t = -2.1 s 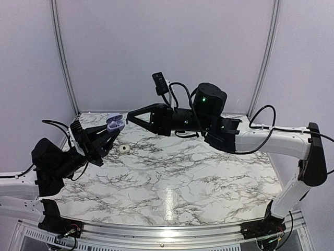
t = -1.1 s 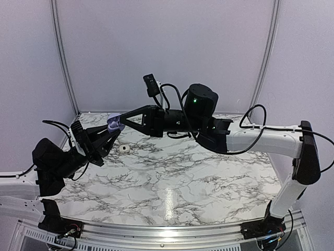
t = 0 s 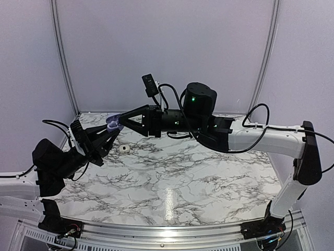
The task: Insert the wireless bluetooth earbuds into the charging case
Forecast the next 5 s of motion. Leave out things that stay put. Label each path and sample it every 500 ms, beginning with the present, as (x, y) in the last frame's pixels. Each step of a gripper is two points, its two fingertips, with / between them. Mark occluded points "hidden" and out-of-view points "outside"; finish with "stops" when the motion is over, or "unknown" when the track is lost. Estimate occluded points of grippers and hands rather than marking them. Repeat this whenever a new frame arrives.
purple charging case: (115, 123) (115, 123) (117, 125) (118, 128) (121, 129) (124, 128) (126, 126) (127, 123) (131, 126) (135, 132) (136, 132)
purple earbud: (117, 123) (119, 124) (121, 126) (123, 127) (125, 128) (128, 127) (130, 125) (132, 122) (135, 125) (139, 131) hidden
robot's left gripper: (115, 125)/(118, 131) (115, 125)/(118, 131) (116, 128)/(119, 134) (119, 131)/(122, 137) (120, 131)/(122, 138) (123, 132)/(125, 138) (126, 128)/(128, 133) (127, 123)/(128, 128) (130, 126)/(131, 130) (135, 134)/(136, 139) (135, 132)/(136, 136)
robot's right gripper: (120, 119)/(122, 117) (126, 111)/(131, 107) (129, 126)/(135, 116) (127, 128)/(133, 118) (128, 127)/(133, 118) (132, 135)/(133, 120) (133, 140)/(131, 124) (135, 140)/(133, 123) (139, 139)/(138, 123) (139, 124)/(141, 111) (134, 130)/(135, 120)

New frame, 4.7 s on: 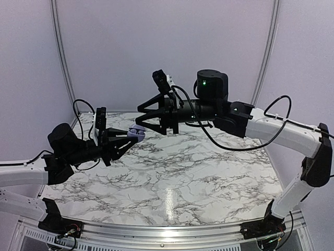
purple charging case: (136, 133) (136, 131) (135, 130) (136, 131) (143, 139) (155, 151) (160, 156) (163, 155) (164, 155) (160, 158) (155, 157)
robot's left gripper: (135, 134)/(136, 138) (135, 132)/(136, 136) (135, 131)/(136, 135) (135, 132)/(136, 136) (139, 134)/(141, 136) (153, 152)/(156, 153) (156, 160)/(158, 161) (161, 156)/(163, 157) (162, 156)/(164, 157) (157, 158)/(159, 158) (152, 151)/(155, 151)
robot's right gripper: (136, 122)/(138, 110) (133, 134)/(134, 124) (132, 133)/(133, 124) (132, 134)/(133, 125) (154, 130)/(158, 112) (174, 123)/(180, 109) (173, 131)/(180, 123) (166, 143)/(177, 134) (163, 148)/(174, 136) (161, 151)/(171, 137) (172, 133)/(186, 122)

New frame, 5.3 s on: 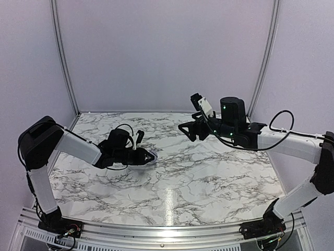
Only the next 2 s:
robot's left gripper: (149, 158)/(152, 158) (147, 158)/(150, 158) (136, 156)/(151, 155) (106, 129)/(125, 127) (83, 145)/(102, 140)
robot's right gripper: (180, 127)/(193, 117) (184, 124)/(195, 117) (187, 125)/(196, 118) (201, 128)/(212, 124) (214, 146)/(227, 144)

